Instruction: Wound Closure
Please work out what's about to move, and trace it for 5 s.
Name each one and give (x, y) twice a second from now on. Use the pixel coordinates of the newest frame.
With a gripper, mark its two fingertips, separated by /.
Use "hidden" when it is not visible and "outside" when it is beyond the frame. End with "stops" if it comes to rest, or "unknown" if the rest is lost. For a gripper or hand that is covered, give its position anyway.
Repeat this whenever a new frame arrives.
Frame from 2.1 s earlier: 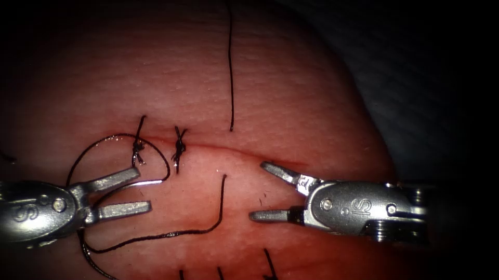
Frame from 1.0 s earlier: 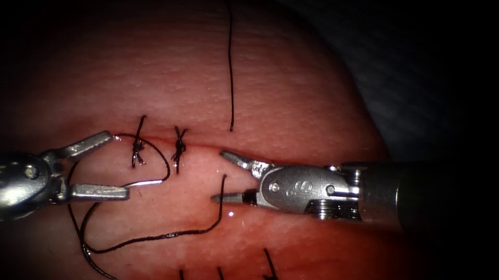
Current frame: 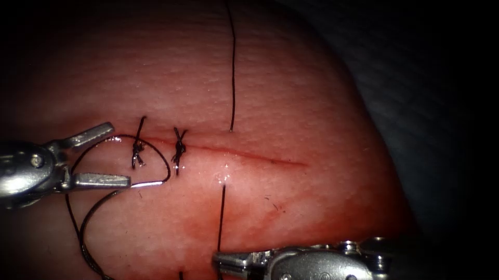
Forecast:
left gripper: (112, 127)/(129, 182) (112, 127)/(128, 181) (108, 129)/(125, 182) (106, 130)/(123, 183) (106, 131)/(122, 184) (105, 132)/(121, 184) stops
right gripper: (214, 256)/(214, 262) outside (260, 228)/(253, 279) (250, 191)/(245, 239) (231, 173)/(229, 207) (211, 185)/(211, 197) (214, 232)/(214, 239) outside outside (278, 232)/(275, 266) (253, 163)/(254, 210)

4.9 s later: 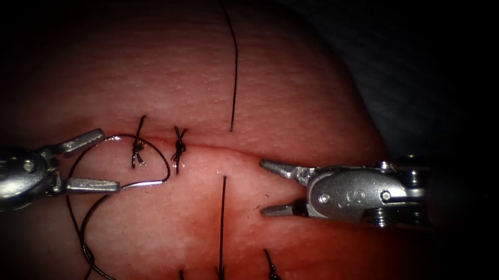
right gripper: (260, 163)/(260, 212) (227, 161)/(231, 204) (219, 206)/(222, 234) (212, 251)/(213, 264) outside outside (286, 193)/(285, 244) (254, 176)/(253, 222) (214, 154)/(213, 195) (207, 198)/(206, 205) (200, 273)/(200, 279)

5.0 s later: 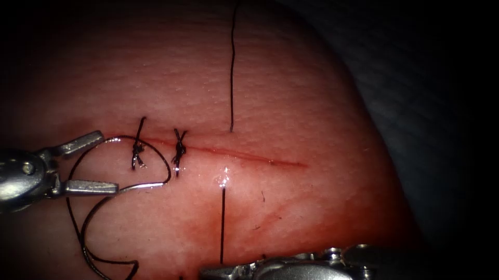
right gripper: (200, 273)/(200, 279) outside outside (319, 222)/(317, 271) (260, 165)/(261, 212) (231, 157)/(231, 201) (212, 165)/(211, 193) (205, 205)/(205, 210) (205, 259)/(205, 260) outside outside

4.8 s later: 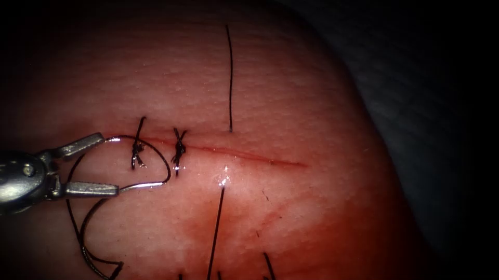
right gripper: outside outside outside outside (224, 158)/(224, 194) (212, 175)/(211, 190) outside outside outside outside (224, 249)/(220, 274)

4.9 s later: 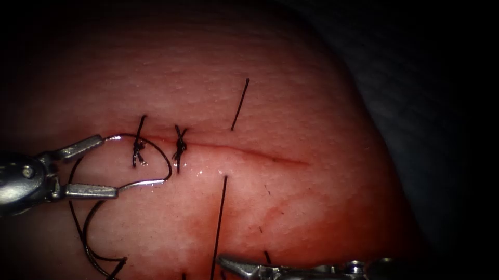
left gripper: (102, 139)/(117, 192) (102, 139)/(117, 192) (103, 139)/(119, 192) (105, 139)/(121, 191) (105, 139)/(121, 192) (105, 139)/(121, 192) (105, 140)/(120, 193) (105, 142)/(120, 193) (107, 146)/(120, 193) stops
right gripper: (218, 260)/(214, 279) (250, 204)/(244, 248) (268, 162)/(252, 209) (272, 126)/(246, 162) (267, 86)/(238, 108) (248, 72)/(226, 84) (241, 71)/(230, 77) (237, 66)/(234, 69) (238, 56)/(236, 60) stops

